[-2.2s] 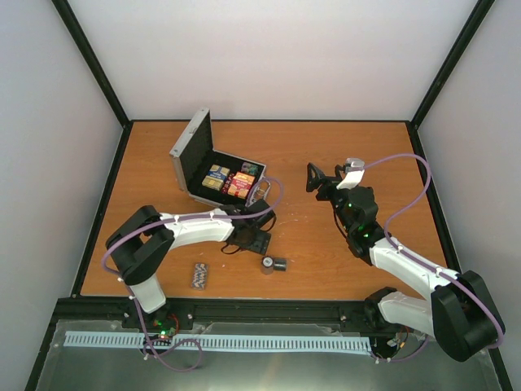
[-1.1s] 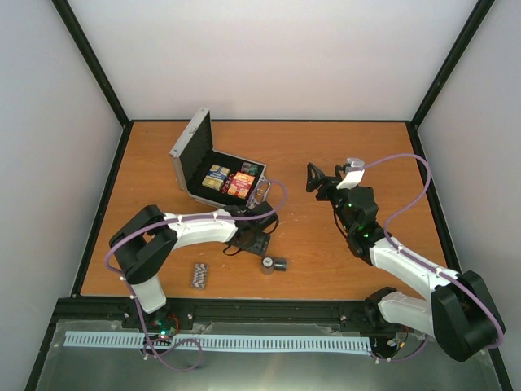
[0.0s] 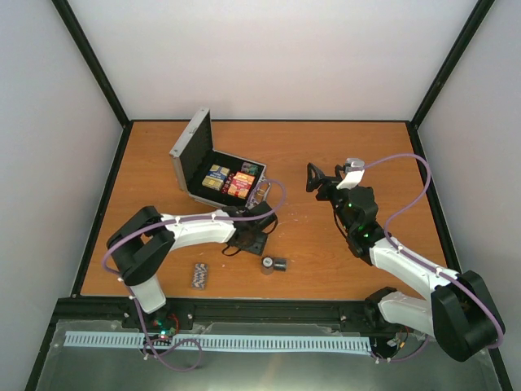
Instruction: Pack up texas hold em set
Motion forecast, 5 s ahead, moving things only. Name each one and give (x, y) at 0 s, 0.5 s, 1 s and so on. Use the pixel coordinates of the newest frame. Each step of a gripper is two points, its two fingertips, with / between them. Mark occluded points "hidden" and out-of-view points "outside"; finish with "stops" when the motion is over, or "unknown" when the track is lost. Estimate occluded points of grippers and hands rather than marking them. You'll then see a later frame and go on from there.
robot's left gripper: (242, 240)/(259, 246) (235, 206)/(253, 212) (212, 167)/(229, 171) (206, 169)/(223, 173) (207, 172)/(224, 176) (206, 172)/(225, 177) (212, 169)/(233, 174) (235, 187)/(256, 194) (243, 226)/(263, 236) (227, 199)/(251, 208) (230, 210)/(253, 219)
robot's right gripper: (309, 164)/(336, 166) (309, 164)/(336, 166) (309, 165)/(336, 167) (309, 165)/(336, 167) (309, 165)/(336, 167) (310, 164)/(336, 167) (310, 164)/(336, 167) (310, 165)/(336, 167) (317, 164)/(343, 168) (326, 181)/(355, 189) (339, 210)/(362, 219)

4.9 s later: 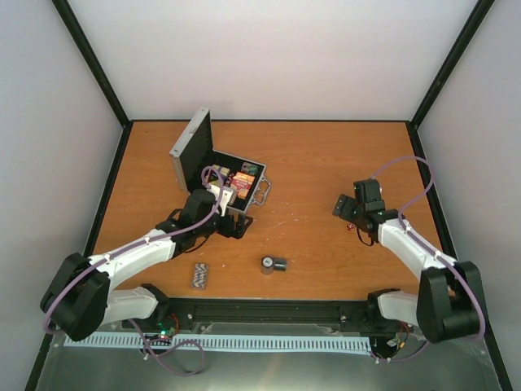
robot's left gripper: (229, 211)/(252, 220) (231, 210)/(253, 220) (231, 210)/(253, 220) (231, 211)/(253, 221) (231, 211)/(253, 221) (227, 209)/(249, 219) (213, 201)/(238, 209) (212, 202)/(237, 210) (227, 209)/(250, 218) (251, 216)/(270, 225) (255, 221)/(267, 227)
robot's right gripper: (338, 205)/(364, 215) (343, 218)/(357, 224) (344, 221)/(356, 226) (345, 224)/(353, 227) (338, 220)/(344, 221) (300, 200)/(306, 200) (264, 222)/(269, 221) (253, 226)/(262, 224) (259, 212)/(278, 207) (304, 195)/(333, 194) (300, 198)/(327, 198)

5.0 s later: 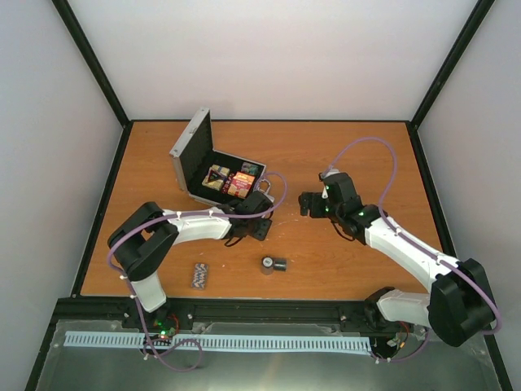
robot's left gripper: (255, 221)/(267, 227) (258, 224)/(264, 227) (259, 224)/(264, 226) (259, 224)/(263, 226) (260, 223)/(263, 224) (236, 166)/(239, 167) (233, 163)/(236, 164) (233, 168)/(236, 169) stops

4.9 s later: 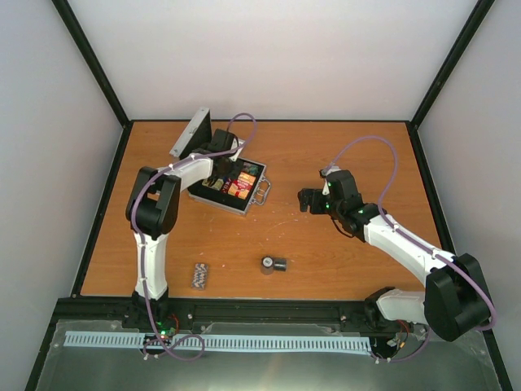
brown and white chip stack: (199, 275) (199, 275) (199, 275) (199, 275) (199, 275) (200, 276) (205, 278) (213, 274) (212, 275) (215, 262) (241, 192)
robot's left gripper: (231, 167)/(237, 170) (230, 161)/(238, 164) (217, 154)/(239, 159) (209, 218)/(229, 216) (201, 247)/(220, 242) (192, 266)/(210, 262) (200, 274)/(213, 273) (208, 271)/(219, 270) (207, 273)/(220, 271) (211, 263)/(222, 261) (237, 181)/(247, 179)

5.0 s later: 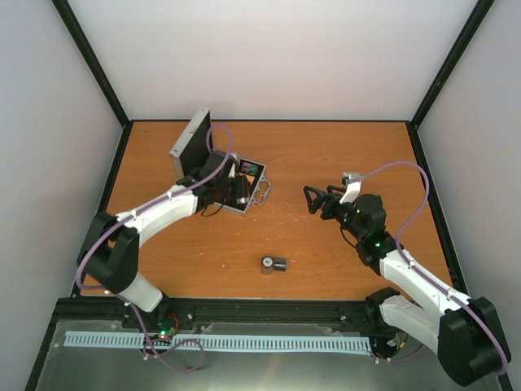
robot's left gripper: (238, 186)/(248, 185) (227, 154)/(237, 152) (227, 149)/(237, 146) (228, 151)/(237, 148) (229, 152)/(239, 149) (228, 154)/(239, 151) (225, 157)/(240, 152) (237, 145)/(253, 144) (251, 147)/(265, 148) (244, 151)/(258, 151) (233, 154)/(247, 153)

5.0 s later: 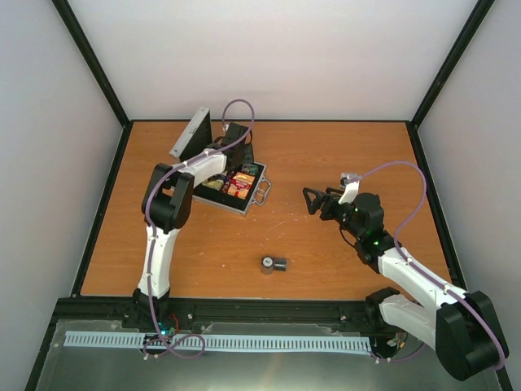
robot's left gripper: (234, 154)/(248, 153) (225, 153)/(245, 149) (212, 154)/(235, 147) (213, 155)/(235, 149) (214, 155)/(236, 148) (217, 156)/(239, 149) (226, 158)/(247, 153) (231, 158)/(252, 155) (234, 159)/(256, 157) (230, 158)/(255, 157) (241, 175)/(265, 179)

